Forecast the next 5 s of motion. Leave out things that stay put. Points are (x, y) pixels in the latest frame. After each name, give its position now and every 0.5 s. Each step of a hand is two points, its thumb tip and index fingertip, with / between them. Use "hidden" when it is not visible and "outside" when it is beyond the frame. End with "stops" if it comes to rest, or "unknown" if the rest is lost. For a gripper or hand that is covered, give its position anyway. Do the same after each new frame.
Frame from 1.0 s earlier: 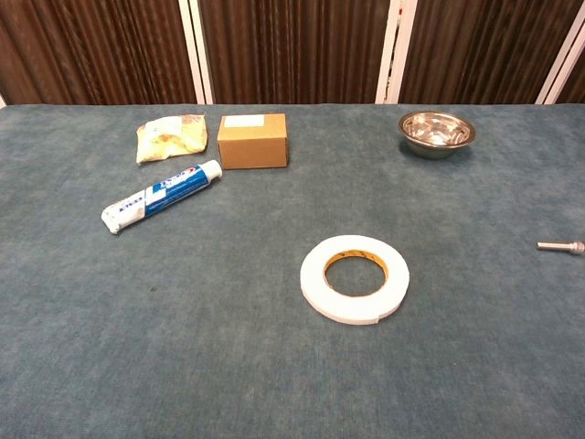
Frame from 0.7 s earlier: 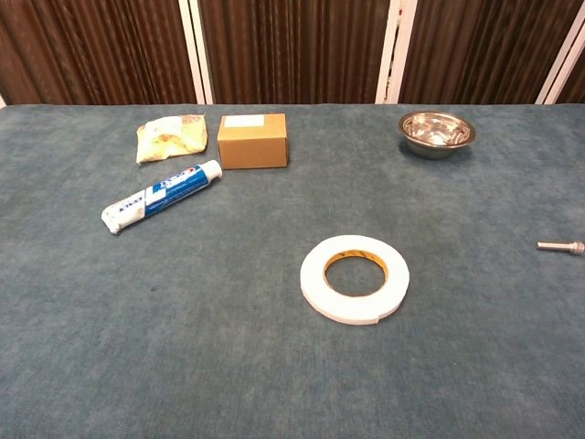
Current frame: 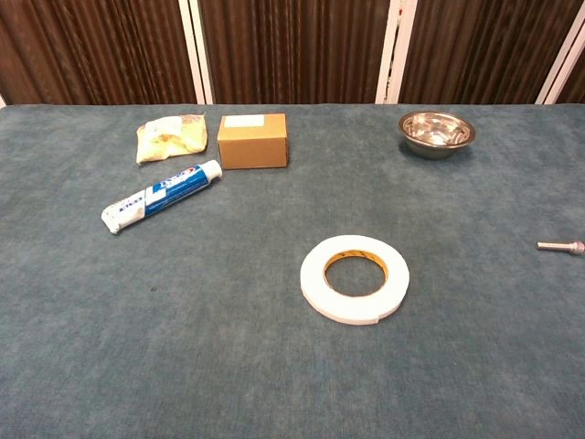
silver metal bolt: (562, 247) (562, 247) (562, 247) (562, 247) (562, 247) (559, 245) (550, 241) (529, 244) (529, 247) stops
five-fingered robot hand: outside (582, 202)/(565, 177) (565, 226)/(549, 205) (554, 244)/(541, 225) (543, 251)/(534, 236) (540, 250)/(535, 239) (536, 246)/(533, 236) (528, 244)/(523, 231) (532, 243)/(528, 232) (538, 243)/(519, 215) (561, 197)/(539, 153)

